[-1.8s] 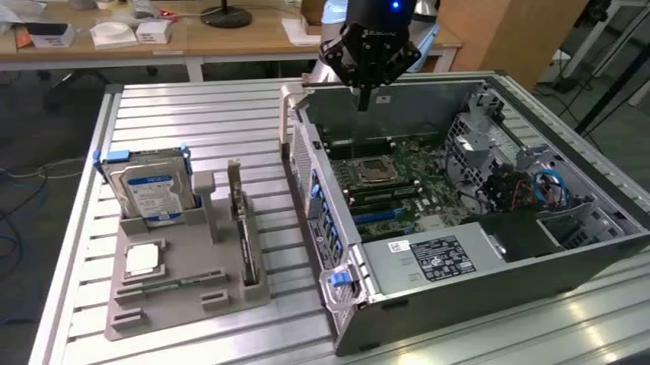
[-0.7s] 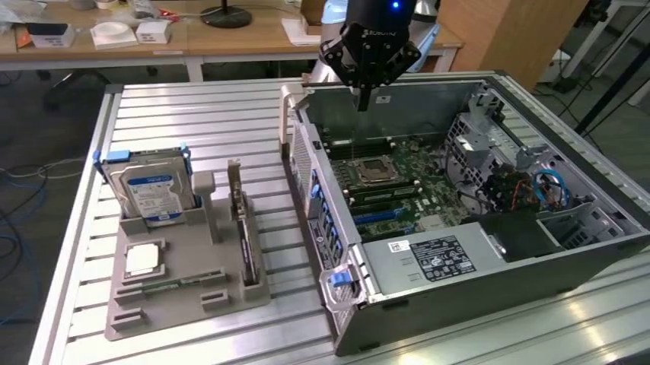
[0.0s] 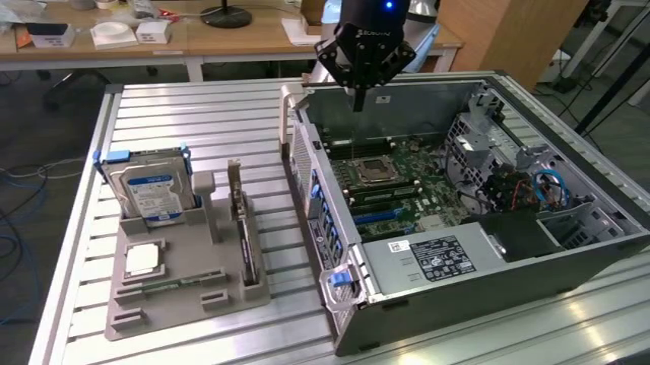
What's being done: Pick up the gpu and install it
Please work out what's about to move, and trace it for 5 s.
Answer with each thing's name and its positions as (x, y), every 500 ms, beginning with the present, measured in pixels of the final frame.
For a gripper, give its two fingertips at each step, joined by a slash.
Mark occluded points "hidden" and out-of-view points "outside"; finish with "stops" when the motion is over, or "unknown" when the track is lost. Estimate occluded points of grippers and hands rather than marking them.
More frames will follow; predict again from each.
gripper: (355, 108)/(355, 108) (347, 109)/(346, 109) (335, 110)/(335, 110) (324, 111)/(323, 111) (315, 112)/(315, 112) (301, 114)/(300, 114) (285, 118)/(285, 118) (269, 122)/(268, 122) (252, 126)/(251, 126) (234, 130)/(234, 130) (227, 132)/(227, 132)

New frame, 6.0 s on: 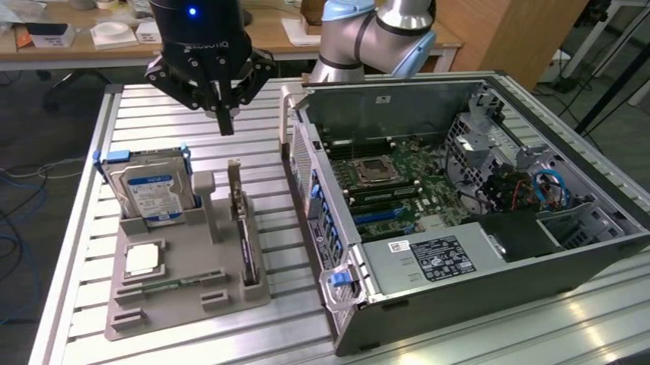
gripper: (227, 131)/(227, 131) (230, 131)/(224, 131) (238, 130)/(216, 132) (243, 129)/(211, 133) (244, 134)/(213, 138) (244, 140)/(214, 143) (245, 146)/(215, 149) (245, 152)/(215, 155) (246, 157)/(216, 160) (246, 161)/(217, 164) (247, 166)/(218, 169)

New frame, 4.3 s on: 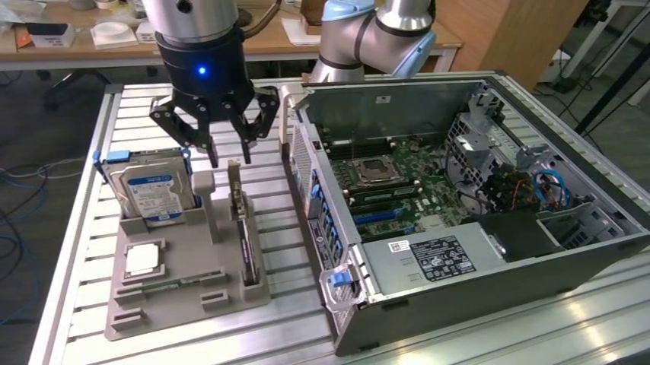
gripper: (246, 159)/(217, 163) (247, 163)/(217, 167) (248, 173)/(218, 177) (250, 186)/(220, 190) (251, 194)/(221, 198) (258, 196)/(228, 200) (268, 198)/(239, 202) (272, 202)/(243, 205) (273, 209)/(244, 213) (265, 221)/(236, 224) (260, 225)/(231, 229)

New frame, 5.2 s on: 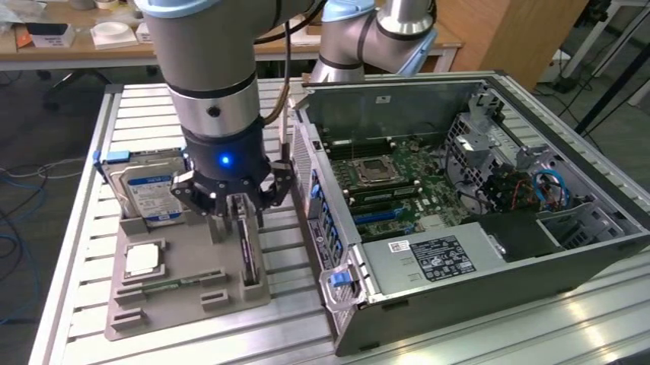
gripper: (259, 223)/(231, 226) (257, 217)/(230, 221) (258, 223)/(231, 227) (259, 229)/(232, 233) (259, 234)/(232, 238) (257, 234)/(231, 238) (258, 235)/(232, 238) (259, 234)/(233, 238) (259, 236)/(233, 240) (258, 237)/(232, 241) (254, 239)/(229, 242)

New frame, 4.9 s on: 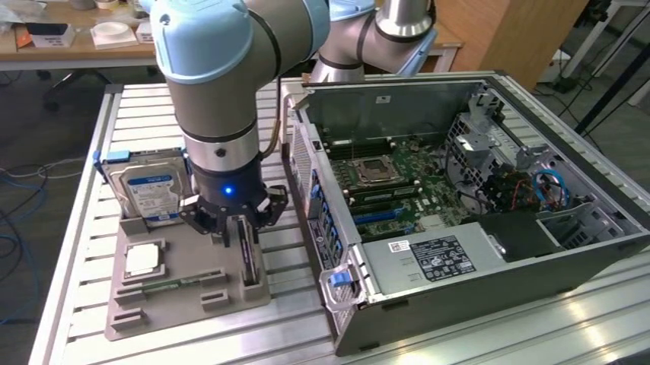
graphics card: (244, 232) (242, 233) (242, 233) (241, 231) (241, 229) (239, 221) (238, 211) (236, 201) (234, 189) (232, 177) (231, 165)
gripper: (254, 239)/(229, 242) (252, 240)/(232, 242) (248, 240)/(236, 242) (248, 240)/(236, 242) (247, 234)/(235, 236) (246, 225)/(234, 227) (245, 216)/(232, 217) (244, 206)/(231, 207) (242, 195)/(228, 196) (241, 183)/(227, 184) (240, 170)/(225, 171)

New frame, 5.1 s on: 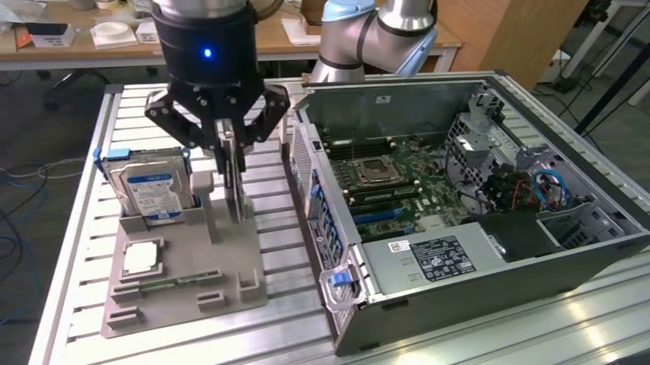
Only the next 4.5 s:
graphics card: (231, 162) (234, 155) (238, 148) (242, 141) (246, 134) (263, 133) (284, 132) (304, 132) (325, 132) (337, 132)
gripper: (239, 167)/(224, 169) (238, 153)/(222, 154) (236, 140)/(220, 141) (236, 140)/(219, 141) (251, 138)/(234, 139) (272, 136)/(256, 137) (292, 134)/(277, 135) (312, 132)/(297, 134) (331, 131)/(317, 132) (349, 131)/(335, 132)

